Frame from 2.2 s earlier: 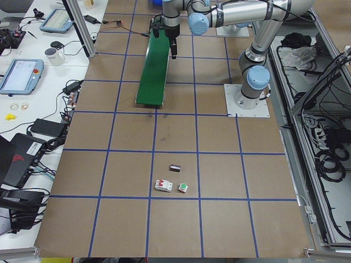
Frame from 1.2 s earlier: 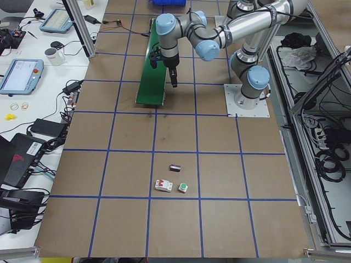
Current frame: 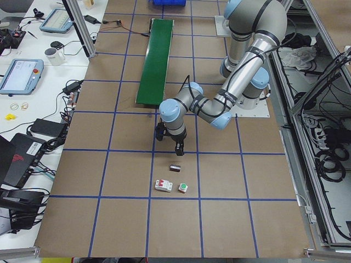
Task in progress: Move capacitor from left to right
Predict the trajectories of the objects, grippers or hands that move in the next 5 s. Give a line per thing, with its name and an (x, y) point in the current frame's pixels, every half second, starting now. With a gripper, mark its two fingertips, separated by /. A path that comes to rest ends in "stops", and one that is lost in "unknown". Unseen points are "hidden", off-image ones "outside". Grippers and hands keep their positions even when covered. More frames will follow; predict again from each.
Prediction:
dark cylindrical capacitor: (175, 168) (175, 168) (175, 168) (174, 167) (174, 166) (167, 141) (160, 115) (154, 91) (151, 93) stops
robot's left gripper: (182, 153)/(184, 137) (179, 166)/(182, 151) (177, 172)/(181, 158) (177, 172)/(180, 161) (177, 169)/(179, 164) (171, 143)/(173, 138) (159, 109)/(160, 104) (156, 95)/(157, 91) (151, 98)/(151, 94) stops

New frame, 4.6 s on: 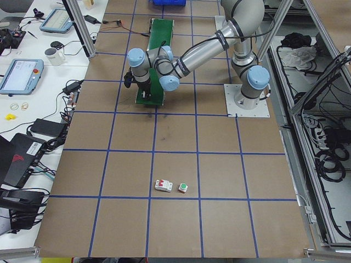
dark cylindrical capacitor: (147, 96) (149, 92) (151, 89) (152, 85) (153, 80) (154, 76) (154, 71) (155, 67) (156, 62) (156, 59) hidden
robot's left gripper: (149, 99)/(150, 95) (152, 98)/(152, 93) (155, 91)/(156, 79) (163, 84)/(164, 72) (168, 84)/(169, 73) (169, 82)/(170, 71) (169, 78)/(170, 66) (177, 75)/(177, 63) stops
robot's right gripper: (176, 1)/outside (176, 2)/outside (170, 3)/outside (169, 6)/outside (165, 12)/(165, 5) (163, 19)/(163, 11) (160, 19)/(160, 11) (160, 22)/(160, 14) (160, 23)/(160, 15) (160, 24)/(161, 16) (160, 26)/(162, 19)

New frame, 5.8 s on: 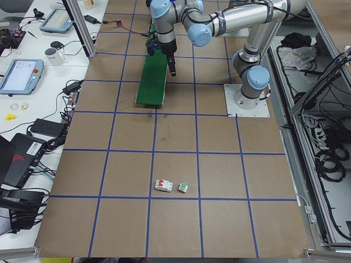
robot's left gripper: (174, 76)/(173, 65) (174, 76)/(173, 65) (176, 81)/(175, 71) (170, 81)/(169, 70) (169, 78)/(168, 65) (170, 75)/(169, 63) (167, 72)/(167, 59) (167, 70)/(167, 58) (165, 63)/(166, 50) (165, 55)/(167, 44) (163, 50)/(166, 39)
robot's right gripper: (161, 29)/(162, 22) (161, 33)/(163, 26) (161, 35)/(163, 28) (162, 35)/(163, 28) (162, 34)/(162, 27) (164, 31)/(164, 28) (157, 2)/outside outside outside outside outside

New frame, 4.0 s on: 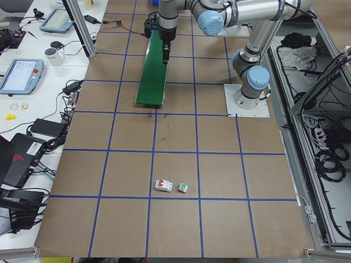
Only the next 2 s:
robot's left gripper: (165, 64)/(166, 51) (165, 56)/(167, 44) (163, 50)/(166, 40) (164, 50)/(167, 39) (165, 48)/(168, 38)

